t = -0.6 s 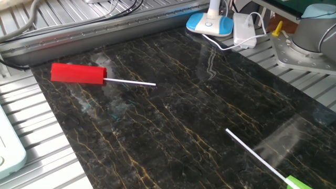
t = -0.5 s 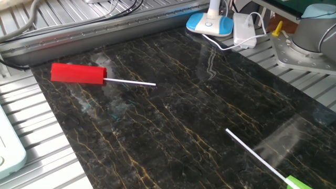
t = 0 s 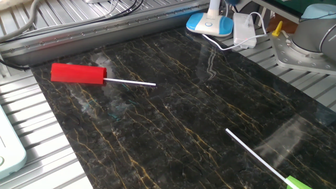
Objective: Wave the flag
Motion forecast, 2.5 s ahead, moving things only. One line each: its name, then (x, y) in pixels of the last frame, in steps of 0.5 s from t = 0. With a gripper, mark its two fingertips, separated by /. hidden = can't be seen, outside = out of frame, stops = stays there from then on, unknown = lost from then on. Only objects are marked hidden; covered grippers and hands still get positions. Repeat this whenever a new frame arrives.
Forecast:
gripper: outside outside (197, 8)/(194, 7) (188, 34)/(186, 32) (184, 52)/(182, 50) (180, 59)/(179, 57)

